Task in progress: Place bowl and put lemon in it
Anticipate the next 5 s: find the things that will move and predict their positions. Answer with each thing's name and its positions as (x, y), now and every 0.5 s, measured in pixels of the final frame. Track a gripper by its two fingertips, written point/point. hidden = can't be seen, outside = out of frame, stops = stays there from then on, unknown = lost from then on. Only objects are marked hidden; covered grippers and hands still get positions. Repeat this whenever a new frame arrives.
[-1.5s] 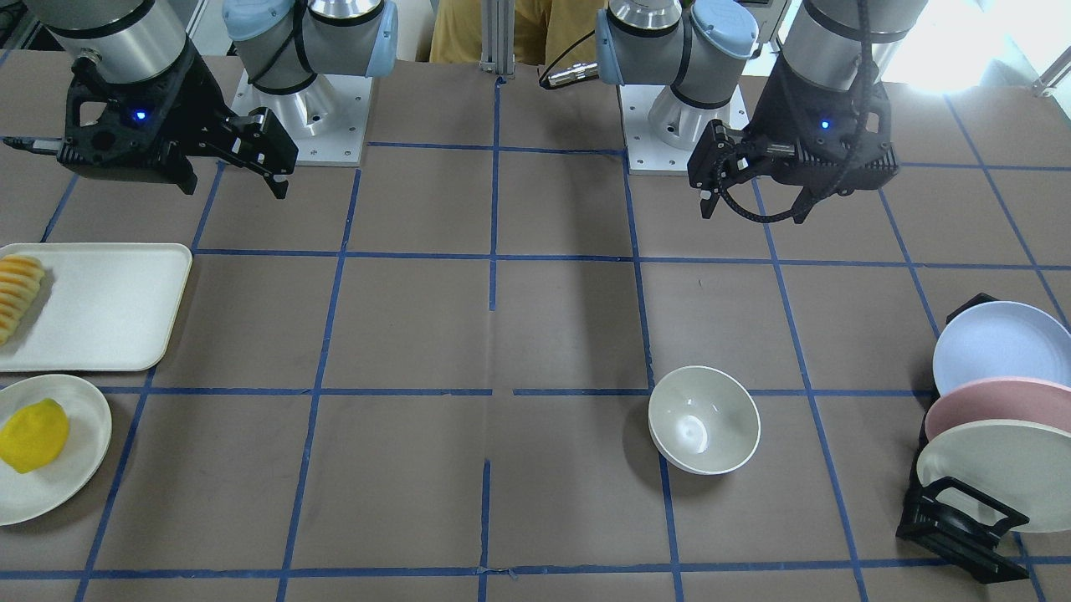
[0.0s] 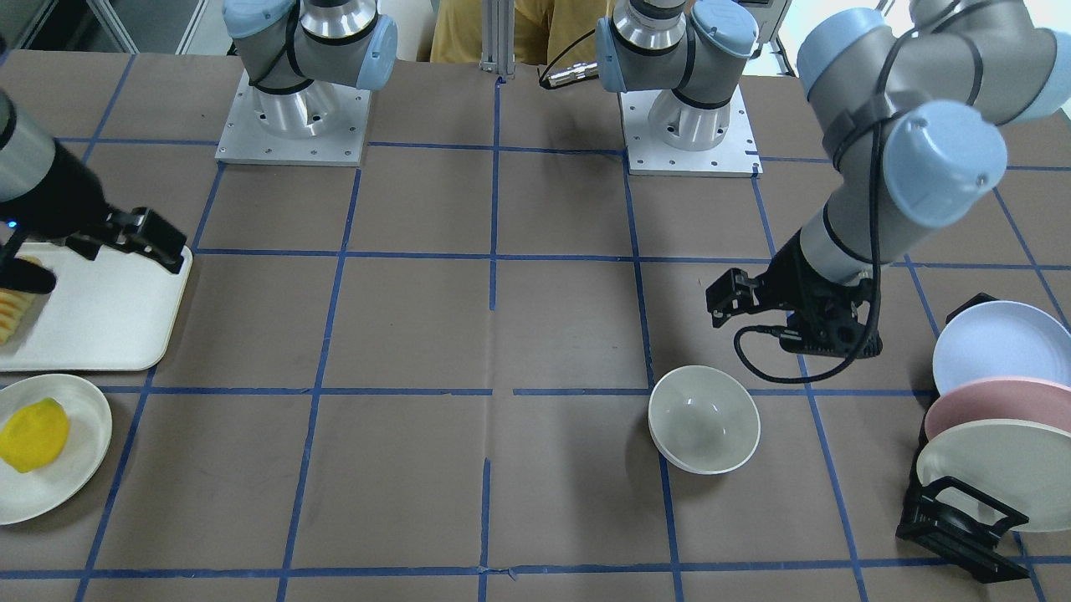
white bowl: (703, 420) (703, 420) (703, 420) (700, 420) (659, 411) (565, 390) (530, 381) (515, 377) (501, 373) stops
yellow lemon: (32, 435) (32, 435) (32, 435) (30, 434) (38, 419) (68, 384) (113, 369) (165, 362) (216, 355) (369, 367) (450, 375)
robot's left gripper: (784, 365)/(719, 360) (776, 406)/(716, 399) (770, 422)/(713, 416) (749, 429)/(729, 428) (734, 425)/(734, 425) (630, 398)/(630, 398) (558, 379)/(558, 379) (551, 379)/(546, 379) (626, 364)/(572, 361) (722, 271)/(648, 259) (756, 219)/(678, 207)
robot's right gripper: (113, 330)/(35, 321) (53, 392)/outside (62, 428)/outside (70, 445)/(20, 441) (56, 429)/(10, 425) (99, 393)/(50, 390) (152, 373)/(103, 371) (192, 369)/(144, 365) (287, 367)/(240, 360) (410, 364)/(364, 359) (503, 379)/(461, 374)

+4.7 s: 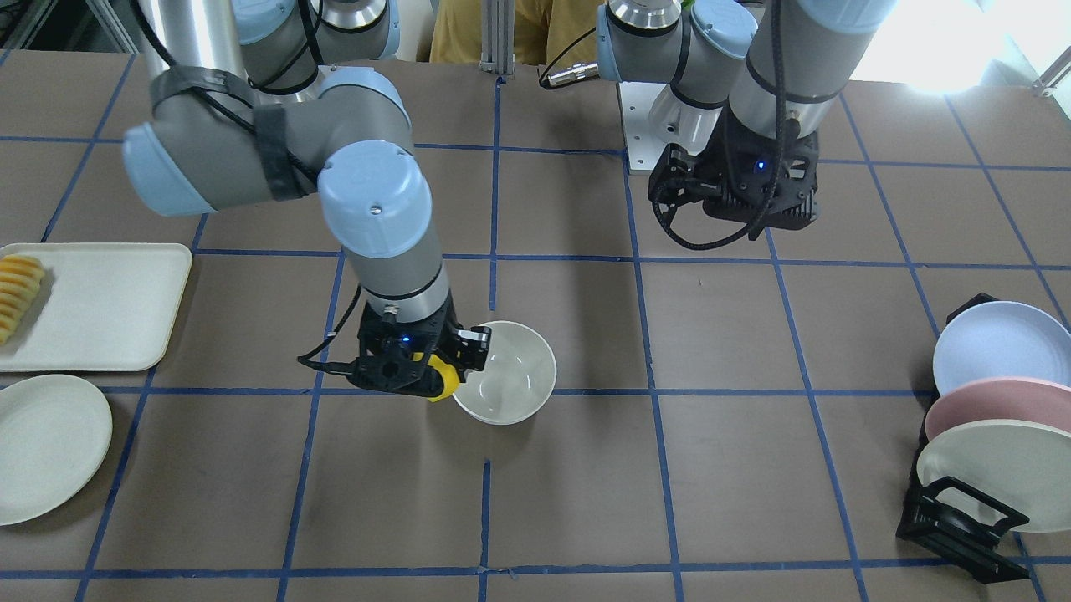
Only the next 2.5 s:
yellow lemon: (433, 373) (461, 376) (489, 380) (502, 381) stops
robot's left gripper: (744, 238)/(667, 227) (763, 222)/(683, 211) (763, 223)/(683, 211) (762, 220)/(682, 208) stops
robot's right gripper: (460, 373)/(416, 367) (515, 379)/(474, 375) (524, 381)/(484, 378) (523, 383)/(484, 380) (531, 380)/(470, 374) (476, 359)/(407, 349)

